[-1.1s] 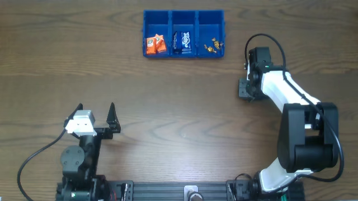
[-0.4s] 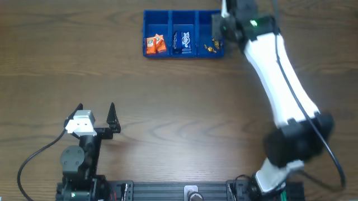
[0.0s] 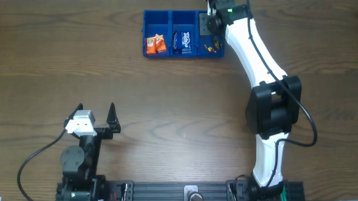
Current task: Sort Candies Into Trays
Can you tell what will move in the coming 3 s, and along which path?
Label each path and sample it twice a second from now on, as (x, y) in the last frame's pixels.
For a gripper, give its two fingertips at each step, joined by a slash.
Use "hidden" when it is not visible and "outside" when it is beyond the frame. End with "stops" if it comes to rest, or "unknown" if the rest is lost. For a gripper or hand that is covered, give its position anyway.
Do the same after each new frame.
robot's right gripper: (207, 25)/(211, 25) (200, 25)/(225, 24) (263, 29)/(298, 33) (253, 102)/(286, 99) (239, 105)/(267, 100) stops

